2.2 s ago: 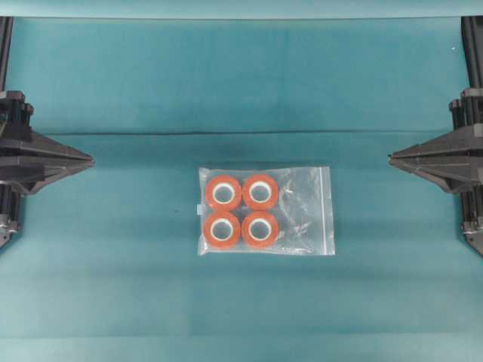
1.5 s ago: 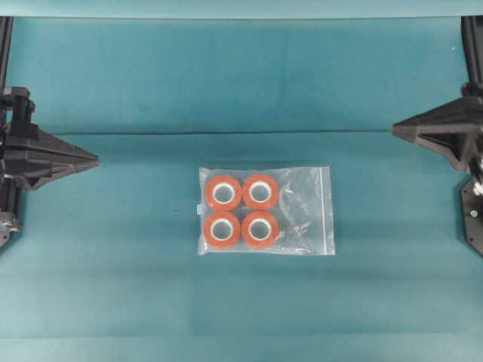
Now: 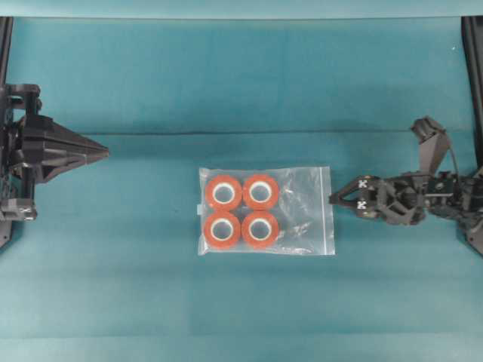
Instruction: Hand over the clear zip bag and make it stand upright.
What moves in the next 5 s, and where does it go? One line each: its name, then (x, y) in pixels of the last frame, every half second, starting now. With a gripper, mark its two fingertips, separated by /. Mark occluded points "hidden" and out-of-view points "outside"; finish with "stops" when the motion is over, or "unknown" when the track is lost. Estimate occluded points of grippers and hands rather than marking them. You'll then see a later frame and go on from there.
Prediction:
clear zip bag with orange tape rolls: (266, 211) (265, 211) (263, 211) (260, 207) (256, 203) (252, 199) (249, 191) (253, 183) (253, 181) (251, 184) (250, 188)
left gripper: (109, 151)/(109, 154) (110, 151)/(110, 154) (112, 151)/(112, 154) (111, 151)/(111, 154) (111, 151)/(111, 154) (111, 151)/(111, 154) (113, 160)/(113, 163) (125, 161)/(125, 164) (134, 152)/(134, 167) (136, 142)/(136, 177) (135, 137)/(136, 184)
right gripper: (329, 198)/(329, 201) (311, 205)/(311, 208) (292, 213)/(292, 216) (288, 204)/(288, 207) (284, 195)/(285, 198) (280, 186)/(281, 189) (265, 177)/(268, 180) (265, 174)/(268, 175) (272, 172)/(276, 173) (277, 172)/(281, 173) (283, 174)/(286, 175)

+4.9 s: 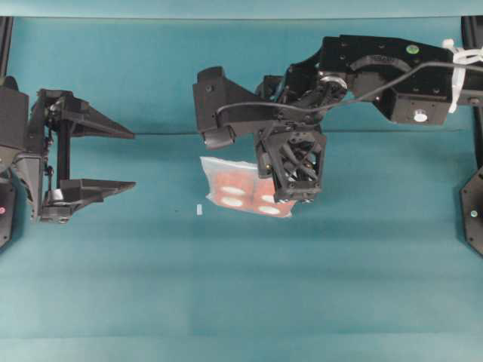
left gripper: (135, 137)/(136, 184) (133, 140)/(135, 186) (158, 157)/(161, 200) (183, 173)/(186, 214) (209, 182)/(213, 219) (232, 180)/(238, 215) (238, 185)/(242, 212) (239, 190)/(242, 209) (239, 192)/(242, 209) stops
right gripper: (282, 174)/(285, 175) (284, 175)/(287, 176) (284, 178)/(286, 180) (284, 181)/(286, 184) (284, 183)/(285, 186) (284, 183)/(285, 186) (284, 183)/(286, 186) (283, 181)/(285, 187) (278, 172)/(284, 192) (287, 155)/(292, 185) (300, 137)/(303, 176)

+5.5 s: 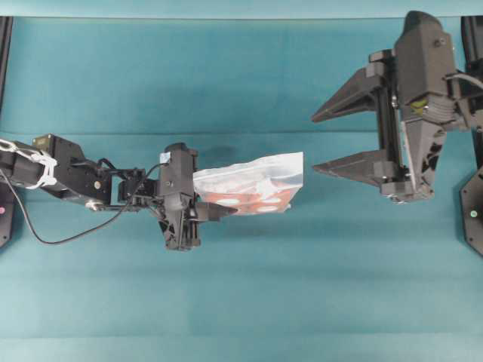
right gripper: (312, 120)/(312, 167) (313, 123)/(314, 171) (314, 126)/(316, 175) (315, 128)/(316, 176) (315, 129)/(316, 176) (315, 129)/(317, 177) (316, 130)/(317, 178) (318, 130)/(318, 178) (319, 131)/(320, 178) (321, 134)/(322, 180) (322, 134)/(323, 181)

